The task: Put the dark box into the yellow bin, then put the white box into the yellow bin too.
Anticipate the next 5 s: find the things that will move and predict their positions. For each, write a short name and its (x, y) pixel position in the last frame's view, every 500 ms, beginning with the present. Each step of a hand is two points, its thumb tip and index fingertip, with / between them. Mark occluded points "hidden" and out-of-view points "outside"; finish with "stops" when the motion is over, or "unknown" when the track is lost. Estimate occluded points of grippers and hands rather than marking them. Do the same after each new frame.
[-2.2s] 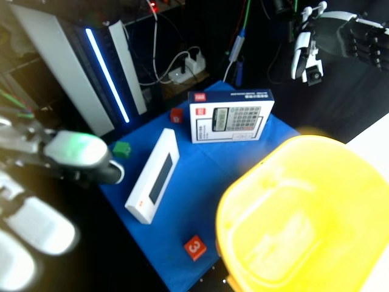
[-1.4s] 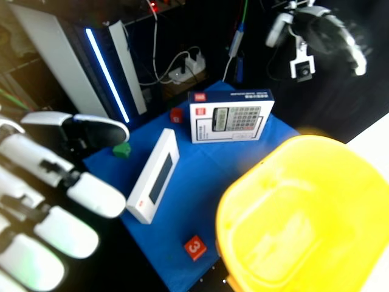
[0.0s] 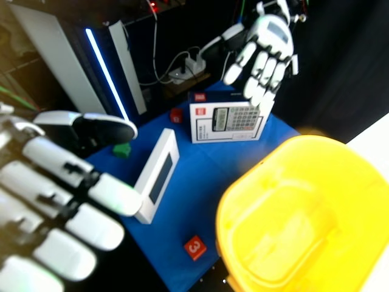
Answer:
dark blue and white calculator box: (230, 116) (230, 116) (230, 118) (232, 113) (258, 87) (290, 55) (309, 87) (313, 122) (309, 149) (295, 217) (292, 235)
left robot hand: (135, 132)/(140, 207) (135, 131)/(140, 206) (135, 129)/(141, 205) (134, 131)/(138, 205) (139, 130)/(148, 200) (146, 129)/(161, 194) (156, 121)/(182, 177) (162, 112)/(194, 162) (165, 103)/(201, 149) (166, 99)/(201, 133) (159, 88)/(197, 90)
right robot hand: (202, 55)/(227, 83) (201, 70)/(226, 113) (211, 90)/(226, 132) (226, 92)/(229, 121) (251, 68)/(254, 88) (280, 39)/(284, 51) (300, 64)/(321, 84) (302, 89)/(355, 95) (293, 105)/(386, 78) (288, 106)/(388, 81) (298, 93)/(388, 69)

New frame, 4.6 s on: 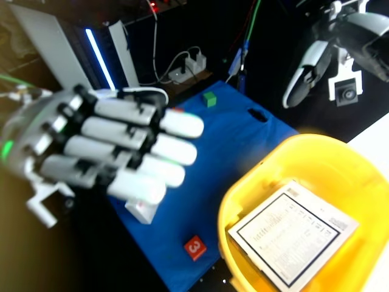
slim white box: (153, 176) (153, 176) (153, 176) (153, 176) (153, 176) (153, 176) (153, 176) (161, 172) (175, 158) (197, 142) (219, 145)
left robot hand: (166, 97)/(201, 127) (156, 83)/(195, 75) (155, 111)/(198, 104) (152, 124)/(202, 133) (149, 137)/(202, 150) (146, 151)/(201, 163) (146, 163)/(190, 170) (154, 158)/(184, 162) (169, 139)/(203, 145) (189, 115)/(227, 118) (200, 119)/(255, 120)
right robot hand: (287, 106)/(388, 82) (303, 88)/(388, 63) (306, 87)/(388, 61) (306, 76)/(388, 50) (309, 66)/(388, 42) (309, 60)/(388, 37) (303, 61)/(388, 39) (299, 67)/(388, 45) (298, 73)/(388, 51) (295, 82)/(388, 61) (289, 81)/(386, 68)

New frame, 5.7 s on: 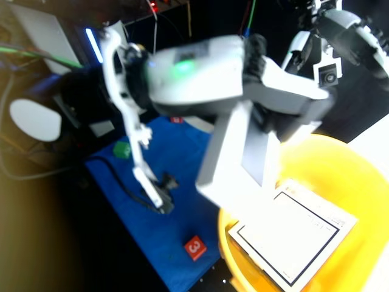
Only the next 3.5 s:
slim white box: (246, 152) (259, 169) (271, 186) (268, 189) (260, 187) (256, 186) stops
left robot hand: (213, 128)/(291, 127) (226, 148)/(312, 146) (239, 169)/(333, 166) (236, 157)/(342, 134) (229, 137)/(348, 90) (177, 139)/(332, 17) (107, 111)/(79, 0) (89, 80)/(36, 0)
right robot hand: (282, 78)/(382, 76) (269, 74)/(379, 71) (256, 70)/(377, 67) (263, 66)/(377, 61) (276, 62)/(377, 55) (281, 52)/(378, 49) (272, 34)/(368, 12) (278, 12)/(356, 0)

